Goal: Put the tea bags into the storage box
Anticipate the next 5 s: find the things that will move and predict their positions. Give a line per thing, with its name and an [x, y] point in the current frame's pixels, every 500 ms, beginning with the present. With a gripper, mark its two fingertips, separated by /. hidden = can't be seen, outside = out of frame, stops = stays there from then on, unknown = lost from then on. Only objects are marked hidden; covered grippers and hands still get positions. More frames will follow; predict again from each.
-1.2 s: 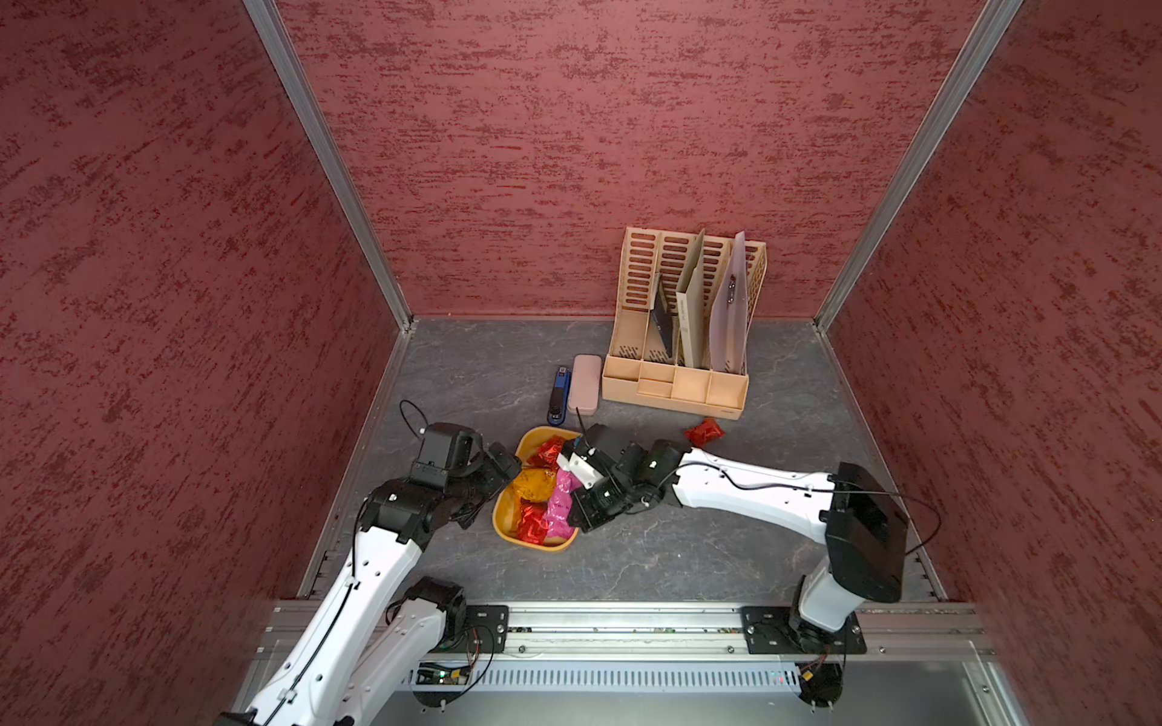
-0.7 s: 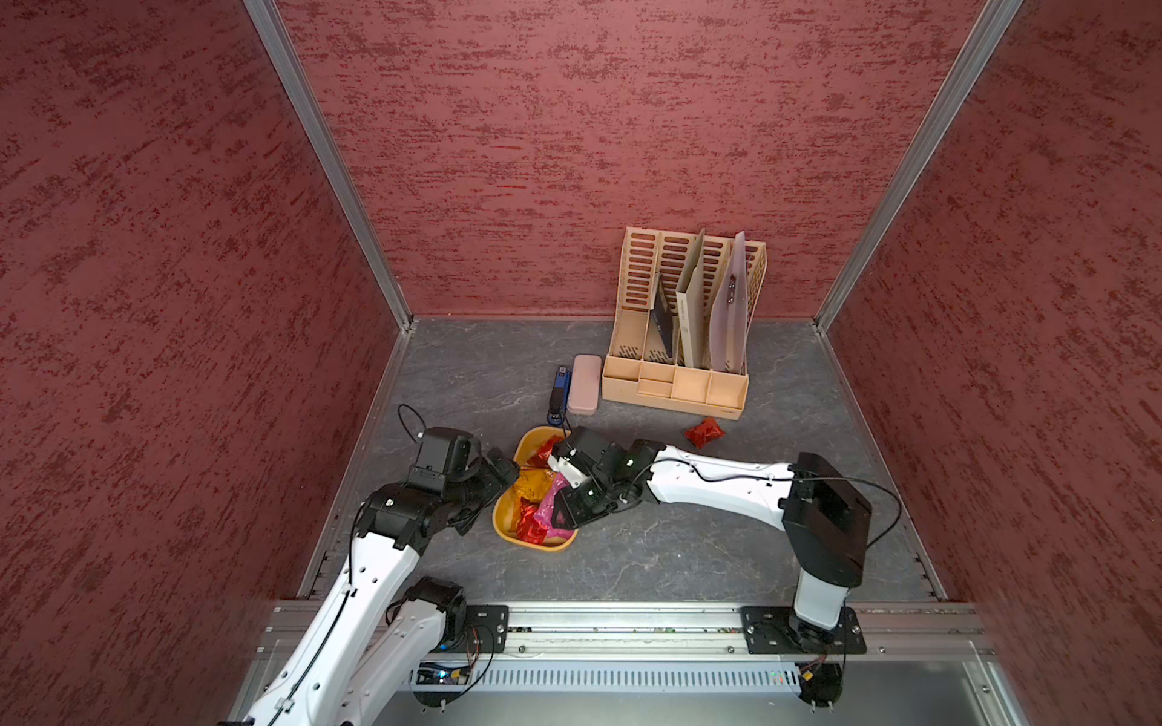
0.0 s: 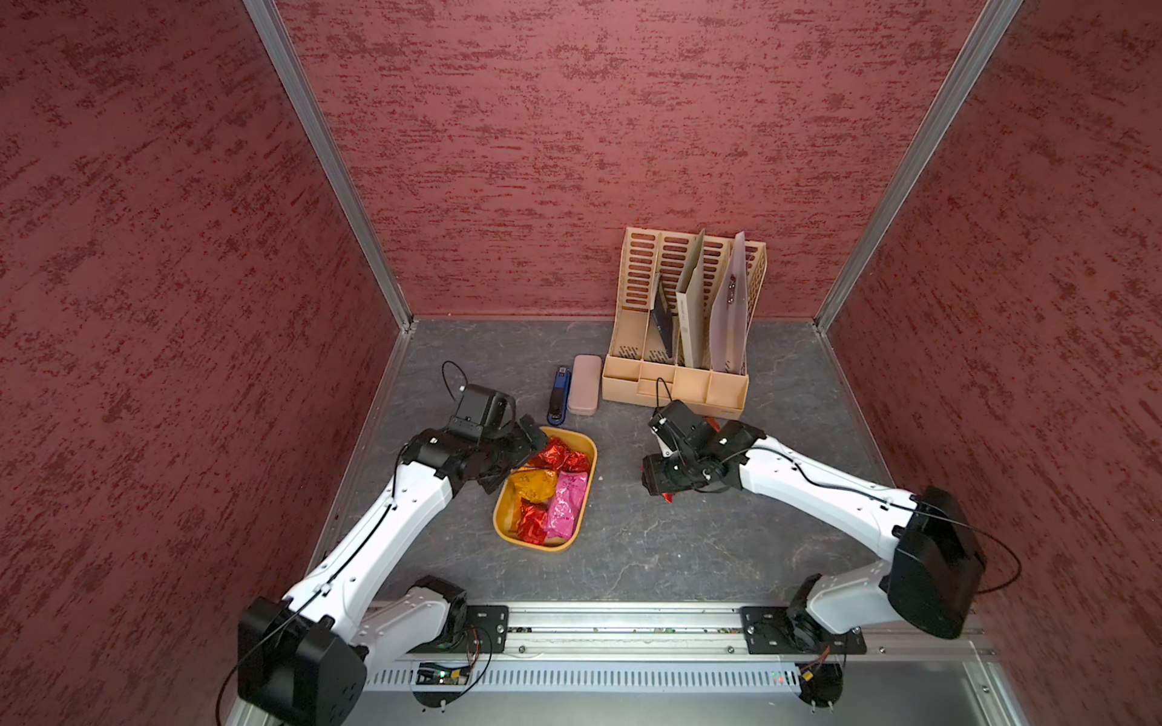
red tea bag: [668, 490] [668, 490] [668, 490] [635, 457] [589, 450] [570, 450] [563, 447] stops
robot's left gripper: [510, 470]/[547, 439] [520, 459]/[557, 430] [507, 470]/[542, 438] [507, 474]/[542, 441] [502, 485]/[537, 452] [496, 489]/[532, 456] [497, 487]/[533, 455] [517, 464]/[554, 435] stops
robot's right gripper: [643, 482]/[669, 477] [639, 483]/[673, 464] [649, 480]/[661, 472] [631, 453]/[644, 448] [578, 436]/[588, 432] [564, 445]/[574, 442] [563, 442]/[591, 431] [628, 418]/[663, 407] [688, 427]/[708, 427] [695, 437]/[711, 438] [698, 440]/[699, 440]

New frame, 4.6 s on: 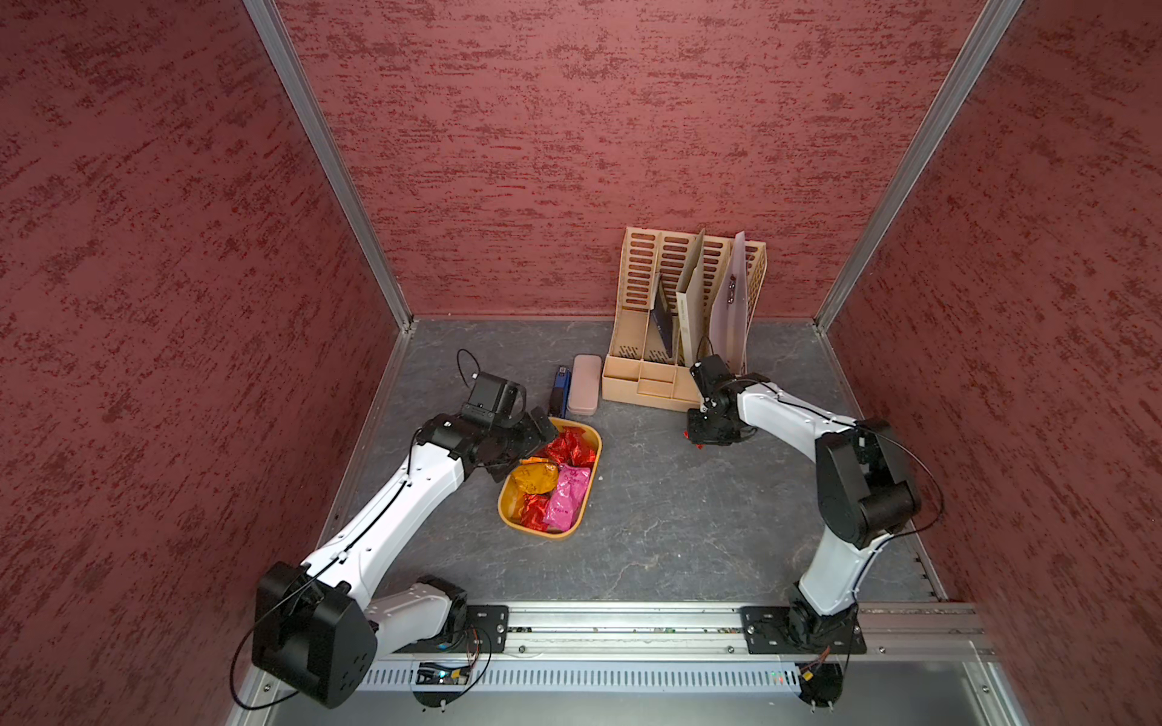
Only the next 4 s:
red tea bag: [704, 432] hidden [610, 461] [542, 496] [538, 488] stops
robot's left gripper: [519, 460]/[557, 431] [516, 460]/[553, 431] [504, 473]/[539, 440] [477, 478]/[510, 442] [462, 500]/[494, 462] [451, 499]/[485, 462] [441, 451]/[482, 432] [475, 416]/[517, 417] [451, 408]/[494, 405]
robot's right gripper: [695, 438]/[710, 439] [698, 444]/[699, 444] [613, 476]/[614, 475] [544, 520]/[544, 520] [530, 508]/[532, 506] [548, 487]/[586, 457] [716, 428]/[763, 426] [743, 422]/[787, 425] [741, 408]/[784, 410]

